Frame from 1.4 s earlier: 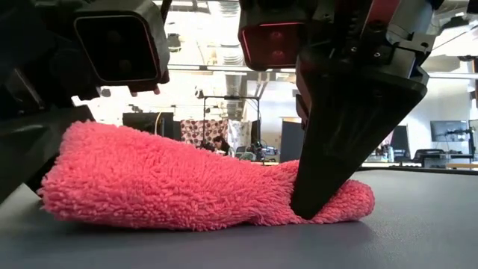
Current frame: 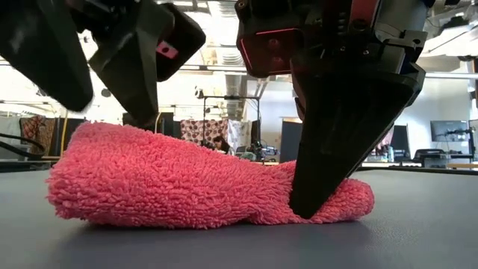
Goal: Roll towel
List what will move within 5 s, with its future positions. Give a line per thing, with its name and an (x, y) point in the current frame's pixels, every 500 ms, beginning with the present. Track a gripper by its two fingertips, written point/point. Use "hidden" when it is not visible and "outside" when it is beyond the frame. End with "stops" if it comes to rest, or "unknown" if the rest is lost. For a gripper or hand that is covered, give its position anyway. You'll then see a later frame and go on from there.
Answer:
pink fluffy towel: (200, 185) (209, 190) (219, 196) (228, 202) (250, 205) (273, 208) (258, 194) (239, 154) (223, 143) (217, 159) (214, 195)
left gripper: (81, 109)/(147, 126) (102, 148)/(151, 153) (122, 187)/(155, 181) (143, 226)/(158, 209) (159, 210)/(161, 205) (175, 194)/(164, 202) (158, 164)/(149, 178) (154, 97)/(143, 120) (138, 74)/(130, 98) (146, 93)/(136, 114) (91, 138)/(87, 156)
right gripper: (303, 217)/(304, 206) (303, 217)/(304, 206) (303, 217)/(304, 206) (303, 217)/(304, 206) (361, 220)/(354, 211) (420, 222)/(403, 217) (421, 189)/(405, 191) (403, 144)/(389, 153) (357, 151)/(352, 156) (335, 168)/(335, 169) (341, 211)/(338, 205)

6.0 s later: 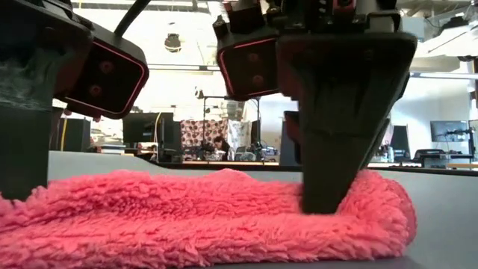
pink fluffy towel: (198, 220) (205, 207) (205, 207) (199, 209) (183, 217) (185, 220) (184, 220) (180, 220) (176, 220) (176, 217) (167, 214)
left gripper: (21, 203)/(26, 209) (1, 205)/(10, 208) (2, 205)/(8, 208) (3, 205)/(7, 208) (9, 209)/(16, 211) (15, 217)/(22, 217) (13, 221)/(20, 220) (7, 222)/(12, 219) (1, 223)/(2, 217) (17, 221)/(27, 214) (4, 197)/(7, 192)
right gripper: (318, 214)/(320, 206) (320, 131)/(323, 128) (291, 101)/(301, 93) (305, 131)/(305, 117) (315, 209)/(297, 182) (325, 221)/(308, 192) (321, 225)/(307, 198) (313, 223)/(302, 203) (304, 218)/(298, 207) stops

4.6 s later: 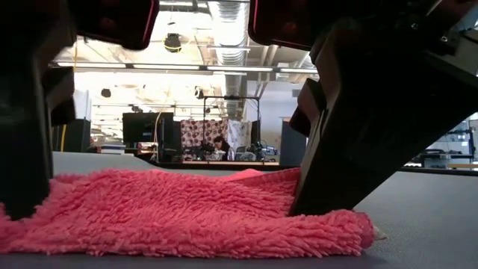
pink fluffy towel: (176, 216) (164, 214) (153, 205) (153, 205) (158, 204) (161, 202) (166, 207) (174, 211) (180, 212) (186, 205) (192, 198)
left gripper: (21, 220)/(34, 213) (0, 191)/(0, 187) outside (0, 194)/(0, 176) (0, 217)/(0, 187) (0, 194)/(29, 171) (0, 199)/(68, 174) (0, 233)/(63, 201) (29, 233)/(61, 213) (37, 232)/(61, 215) (41, 232)/(64, 216)
right gripper: (301, 217)/(297, 208) (301, 217)/(297, 208) (301, 217)/(297, 208) (301, 217)/(297, 208) (301, 217)/(297, 208) (301, 217)/(297, 208) (301, 217)/(297, 208) (302, 216)/(298, 207) (302, 215)/(298, 206) (289, 125)/(284, 138) (277, 49)/(271, 78)

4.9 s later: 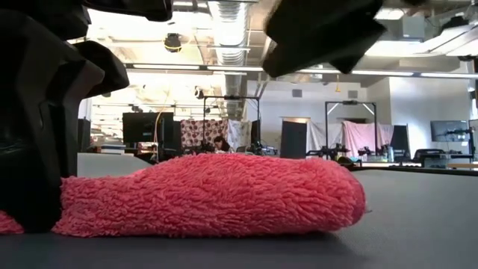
pink fluffy towel: (190, 198) (197, 198) (204, 197) (205, 208) (213, 210) (229, 206) (248, 202) (250, 201) (247, 188) (242, 174) (240, 180)
left gripper: (37, 232)/(61, 215) (56, 235)/(75, 218) (74, 238)/(90, 221) (90, 242)/(103, 223) (93, 241)/(105, 222) (111, 230)/(119, 216) (138, 209)/(138, 205) (142, 201)/(139, 203) (139, 187)/(135, 193) (132, 161)/(128, 172) (101, 157)/(102, 170)
right gripper: (275, 36)/(270, 70) (285, 100)/(276, 110) (296, 164)/(281, 151) (292, 211)/(284, 191) (298, 220)/(294, 199) (323, 207)/(319, 195) (380, 200)/(365, 193) (396, 193)/(378, 191) (393, 158)/(379, 162) (407, 132)/(389, 139) (388, 124)/(373, 135)

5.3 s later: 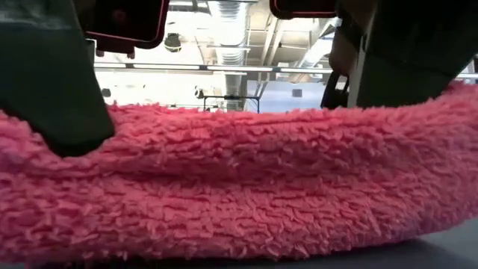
pink fluffy towel: (239, 183) (236, 202) (232, 210) (228, 210) (243, 193) (242, 195) (240, 195) (244, 200) (246, 204) (245, 208) (242, 211)
left gripper: (82, 155)/(86, 168) (95, 174)/(97, 187) (80, 196)/(82, 204) (46, 219)/(51, 220) (11, 238)/(21, 233) (42, 235)/(44, 231) (111, 222)/(98, 222) (136, 218)/(121, 218) (151, 215)/(134, 215) stops
right gripper: (377, 120)/(363, 133) (363, 151)/(352, 160) (355, 160)/(346, 166) (351, 154)/(343, 157) (321, 120)/(314, 118) (333, 35)/(321, 63) (414, 17)/(365, 23) (395, 103)/(359, 101) (387, 169)/(359, 156) (393, 208)/(362, 182) (387, 229)/(361, 203)

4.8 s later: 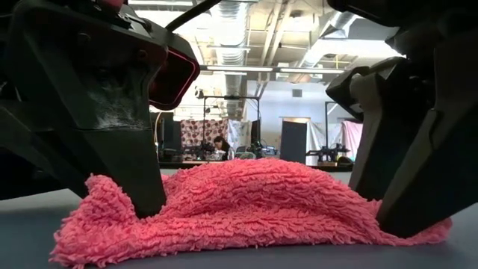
pink fluffy towel: (243, 211) (240, 211) (243, 203) (250, 191) (231, 195) (223, 195) (220, 193) (223, 201) (233, 212) (249, 214) (266, 212)
left gripper: (151, 216)/(134, 216) (151, 216)/(134, 216) (168, 197)/(152, 200) (197, 163)/(181, 173) (186, 143)/(165, 165) (205, 103)/(188, 132) (204, 67)/(206, 102) (170, 128)/(186, 140) (146, 215)/(167, 204) (150, 237)/(171, 222) (167, 231)/(183, 216)
right gripper: (393, 232)/(361, 202) (379, 223)/(361, 204) (372, 218)/(361, 204) (370, 215)/(360, 203) (370, 215)/(359, 203) (370, 215)/(358, 203) (370, 215)/(358, 203) (370, 215)/(358, 203) (370, 215)/(358, 203) (376, 214)/(363, 201) (386, 211)/(371, 199)

